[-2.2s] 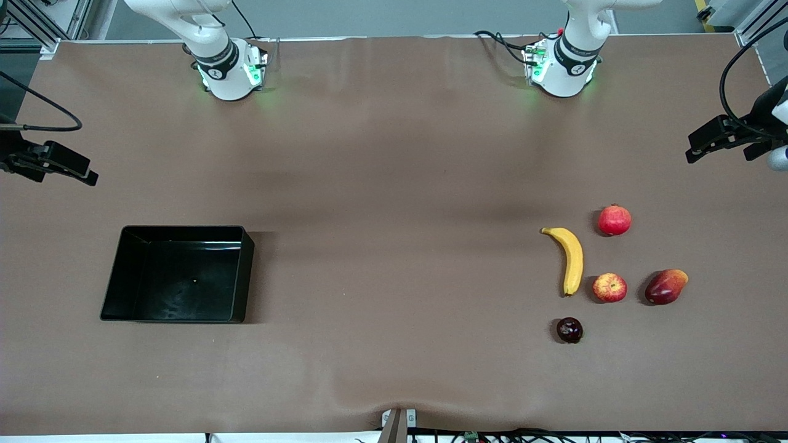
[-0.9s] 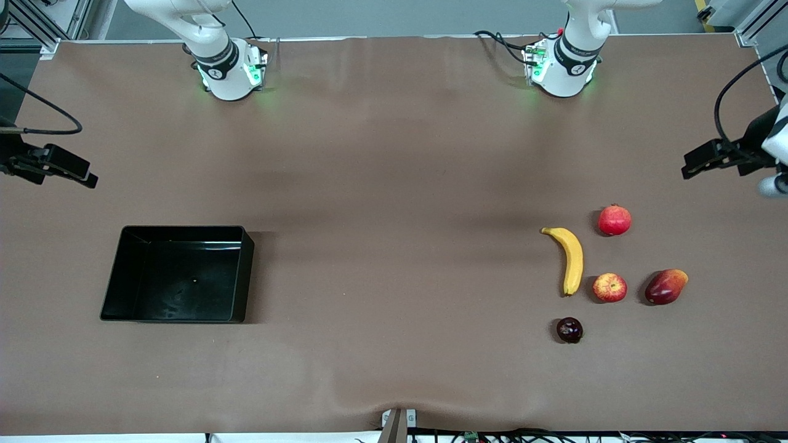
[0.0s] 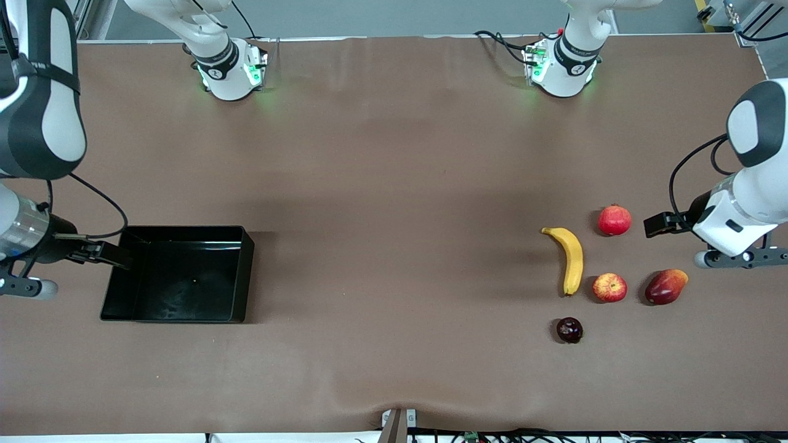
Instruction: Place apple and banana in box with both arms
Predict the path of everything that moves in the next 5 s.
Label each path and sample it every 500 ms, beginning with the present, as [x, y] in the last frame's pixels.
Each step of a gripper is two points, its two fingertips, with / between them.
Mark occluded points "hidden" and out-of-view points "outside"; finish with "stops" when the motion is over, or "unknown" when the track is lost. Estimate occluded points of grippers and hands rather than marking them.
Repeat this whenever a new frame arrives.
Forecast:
black box: [179, 274] [179, 274] [179, 274] [179, 274] [179, 274] [174, 284] [217, 288] [304, 276] [375, 250] [406, 237] [408, 237]
red-yellow apple: [609, 288] [609, 288] [609, 288] [609, 288] [609, 288] [609, 288] [609, 288] [613, 288] [620, 283] [611, 269] [567, 253]
robot's left gripper: [649, 234]/[694, 231] [639, 249]/[682, 247] [636, 262]/[678, 260] [638, 259]/[679, 256] [637, 264]/[677, 261] [620, 282]/[657, 279] [604, 289]/[638, 286] [599, 287]/[630, 283] [601, 285]/[628, 282] [601, 267]/[630, 265] [556, 253]/[584, 247]
robot's right gripper: [85, 259]/[127, 265] [81, 285]/[121, 291] [83, 279]/[119, 283] [103, 269]/[135, 273] [118, 273]/[136, 275] [120, 281]/[121, 281] [144, 293]/[145, 293] [248, 281]/[249, 281] [321, 247]/[322, 247] [348, 233]/[349, 233] [339, 238]/[357, 239]

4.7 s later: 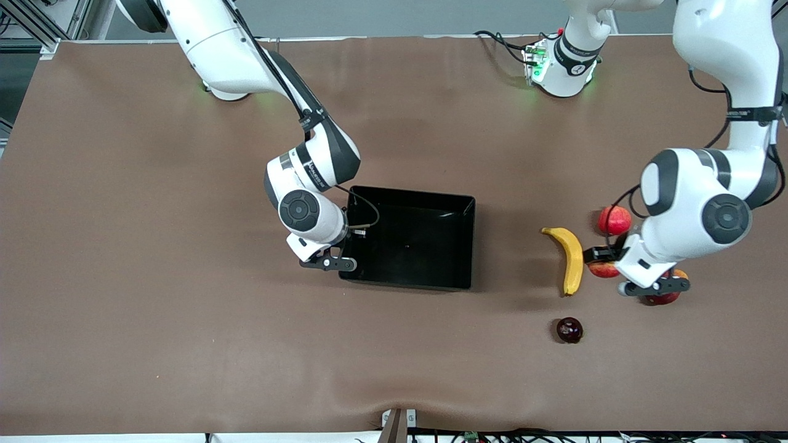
red-yellow apple: [605, 262] [549, 249] [483, 238] hidden hidden hidden hidden [430, 246] stops
robot's left gripper: [589, 261]/[619, 258] [534, 249]/[562, 241] [467, 239]/[494, 228] [431, 248]/[455, 234] [416, 249]/[439, 237] [416, 255]/[444, 240] [452, 265]/[484, 245] [551, 255]/[588, 238] [577, 258]/[611, 252] [565, 254]/[594, 251] [567, 255]/[580, 254]
robot's right gripper: [347, 236]/[350, 236] [330, 243]/[356, 245] [242, 273]/[278, 275] [155, 261]/[192, 262] [85, 222]/[123, 223] [46, 173]/[93, 171] [60, 167]/[106, 164] [24, 154]/[68, 155] [43, 157]/[87, 156] [29, 165]/[76, 164] [37, 147]/[85, 146]

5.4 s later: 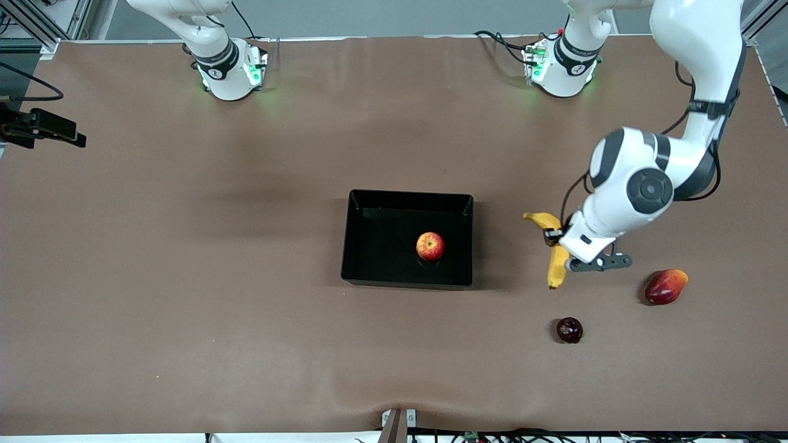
yellow banana: [553, 246] [482, 242] [418, 240] [392, 236] [384, 235] stops
robot's left gripper: [550, 243]/[565, 241] [472, 235]/[487, 231] [412, 238]/[426, 232] [387, 231]/[400, 225] [381, 227]/[394, 222] [380, 236]/[398, 228] [386, 255]/[417, 241] [502, 258]/[539, 235] [640, 244]/[687, 223] [697, 208]/[749, 192] [703, 168]/[757, 157]
robot's right gripper: [35, 143]/[83, 142] [25, 141]/[74, 141] [33, 146]/[81, 150] [33, 151]/[82, 154] [30, 162]/[80, 165] stops

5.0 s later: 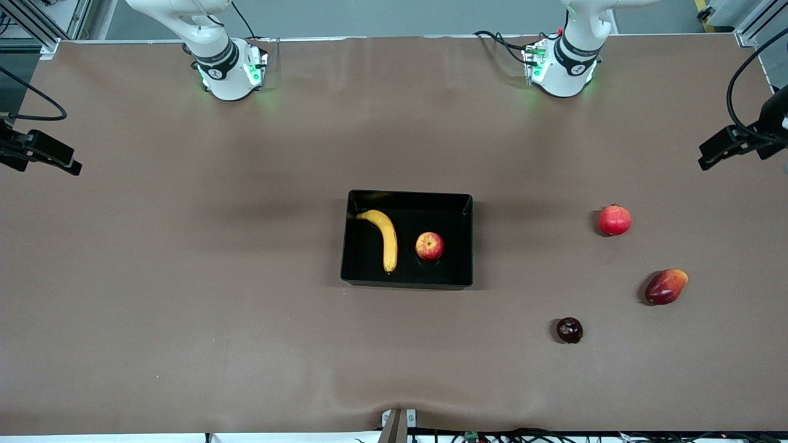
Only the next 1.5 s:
robot's left gripper: [703, 166]/[757, 156] [692, 160]/[745, 153] [662, 152]/[714, 148] [666, 152]/[717, 148]

